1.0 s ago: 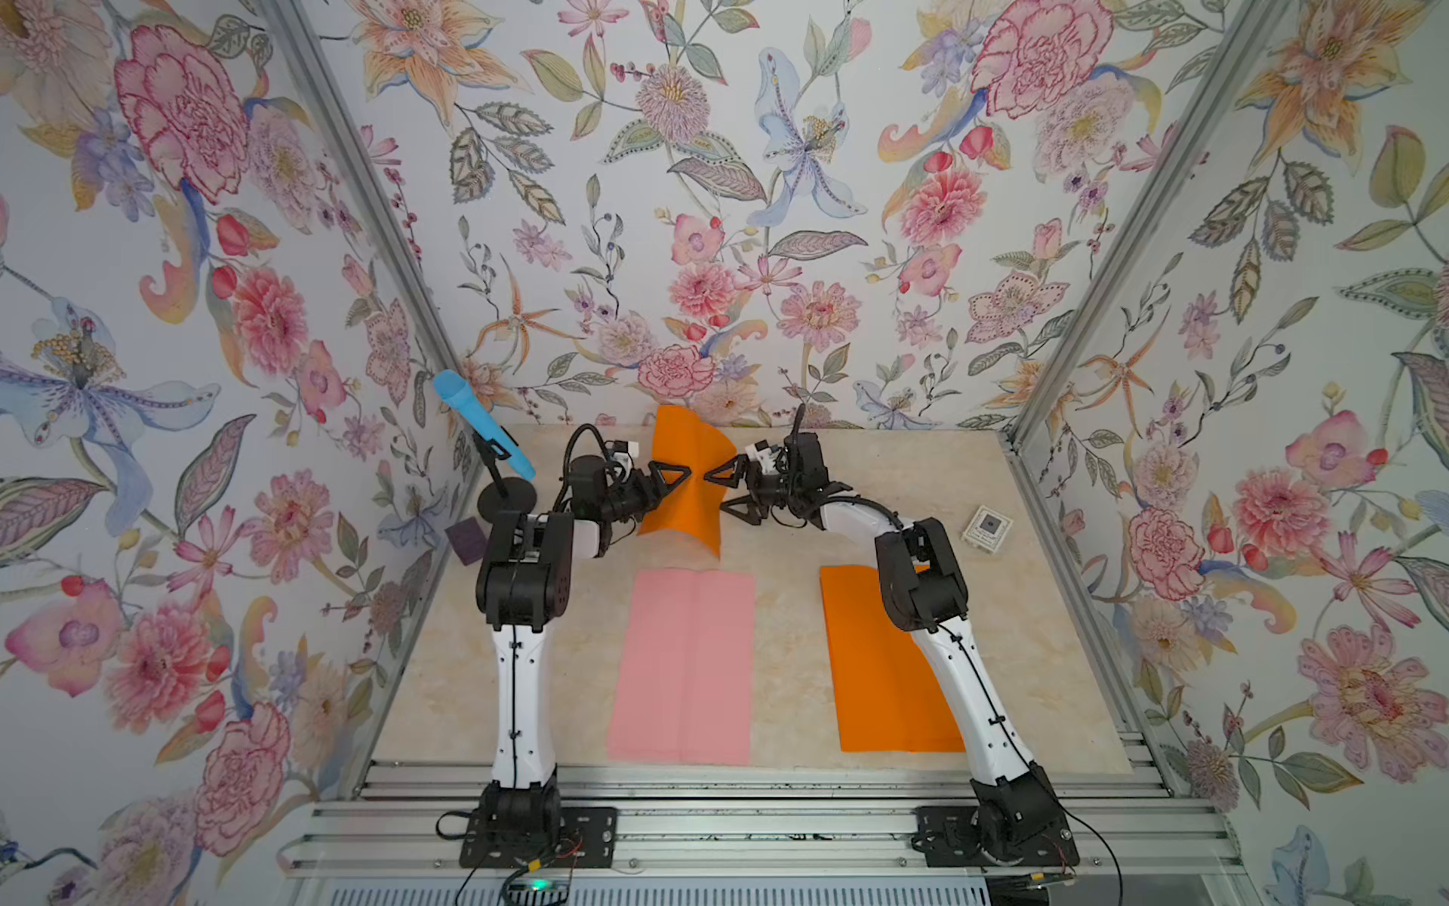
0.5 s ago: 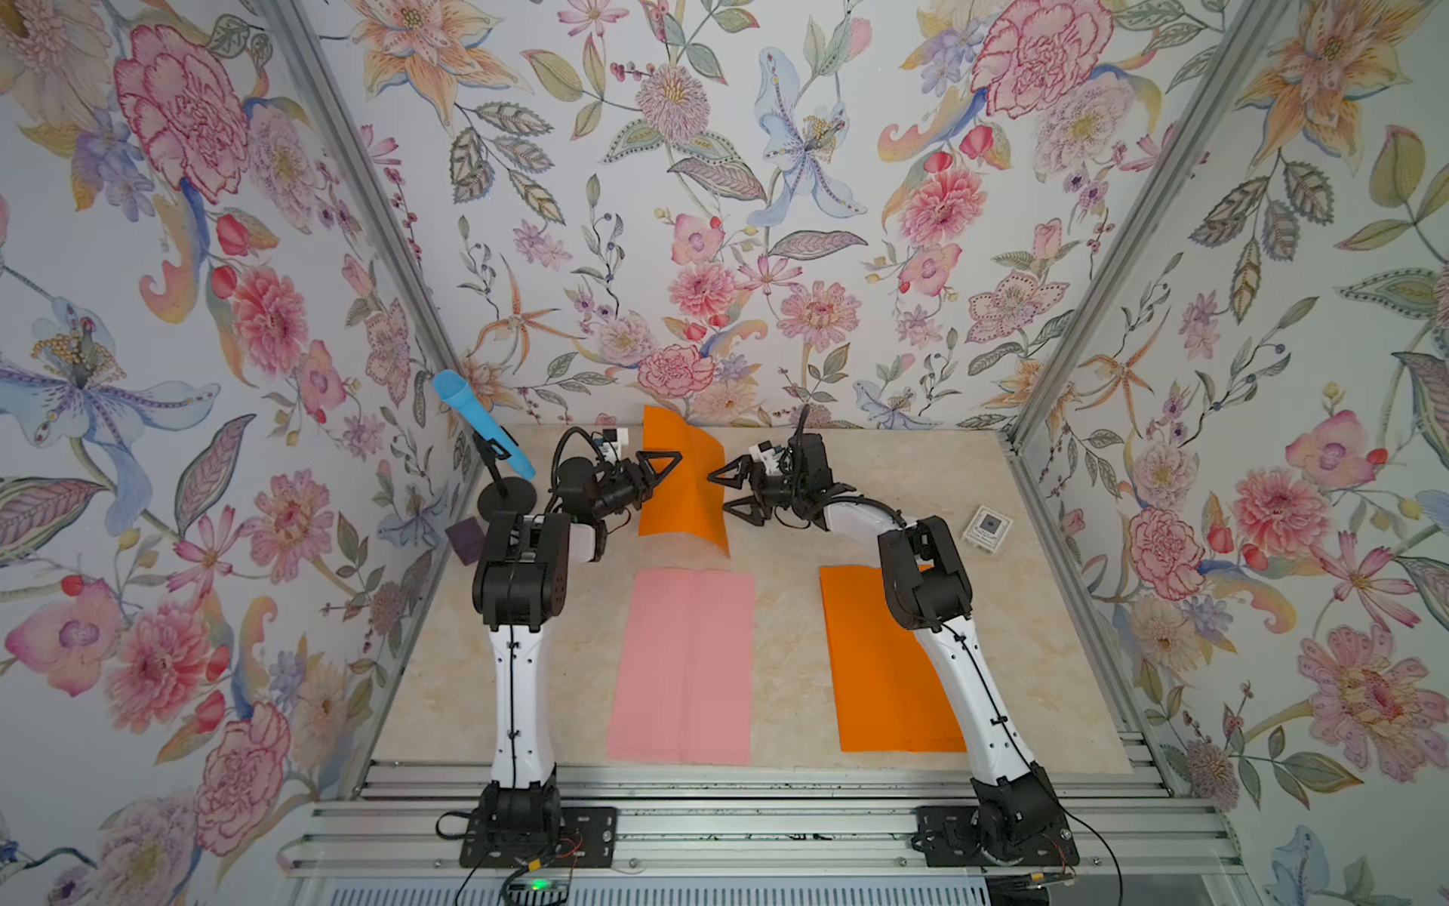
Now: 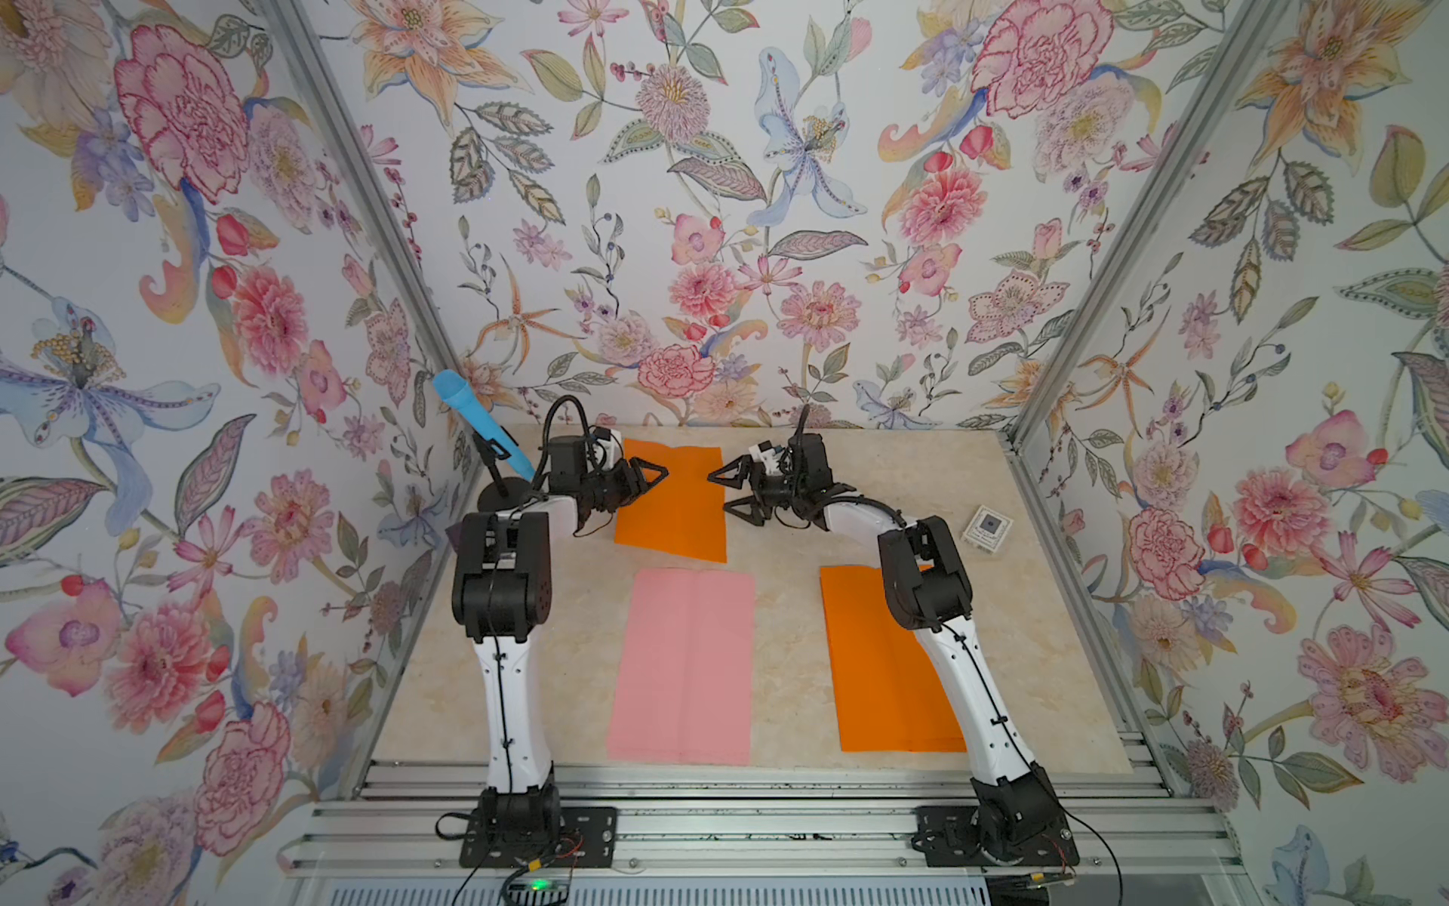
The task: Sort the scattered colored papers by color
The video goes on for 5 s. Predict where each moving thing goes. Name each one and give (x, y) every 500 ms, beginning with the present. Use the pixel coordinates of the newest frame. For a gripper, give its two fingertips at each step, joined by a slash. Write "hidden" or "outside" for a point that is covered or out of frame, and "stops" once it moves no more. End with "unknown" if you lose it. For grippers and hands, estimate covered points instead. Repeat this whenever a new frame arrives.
orange paper sheet: (672, 501) (675, 503) (677, 505) (685, 505) (693, 505) (687, 492) (687, 452) (799, 437) (920, 516) (928, 633) (916, 647)
robot's left gripper: (653, 483)/(667, 471) (647, 498)/(658, 492) (630, 503)/(663, 485) (636, 500)/(664, 482) (648, 504)/(654, 499) (643, 482)/(644, 481) (672, 414)/(674, 414) (820, 402)/(821, 402) (885, 510)/(886, 510) (882, 621)/(883, 620) (875, 622)/(876, 622)
robot's right gripper: (709, 478)/(724, 507) (710, 479)/(724, 508) (714, 480)/(729, 509) (717, 480)/(731, 510) (717, 480)/(731, 510) (730, 478)/(744, 508) (770, 490)/(786, 520) (895, 514)/(912, 551) (981, 535)/(998, 580) (994, 567)/(1009, 617) (979, 574)/(996, 622)

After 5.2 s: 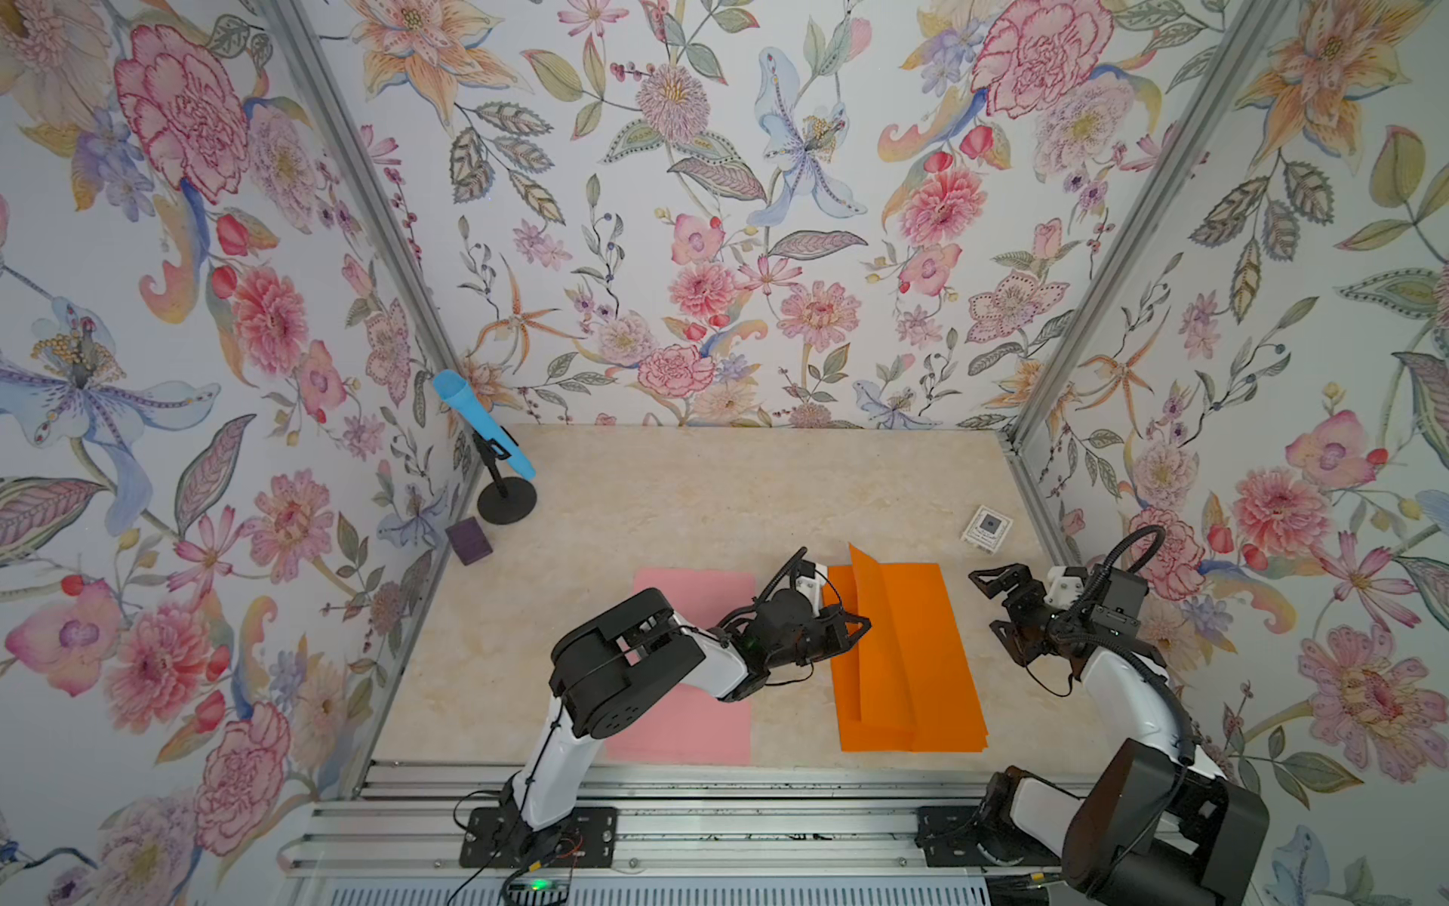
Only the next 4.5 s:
robot's left gripper: (868, 624)/(869, 624) (853, 632)/(881, 622) (734, 522)/(788, 515) (592, 489)/(650, 475) (545, 479)/(603, 464) (493, 549)/(553, 537) (500, 570)/(561, 561) (510, 557)/(571, 552) stops
robot's right gripper: (972, 575)/(991, 623) (962, 575)/(983, 622) (945, 594)/(975, 638) (930, 585)/(962, 625) (951, 547)/(993, 583) (934, 558)/(992, 570) (943, 560)/(1002, 571) (929, 562)/(987, 567) stops

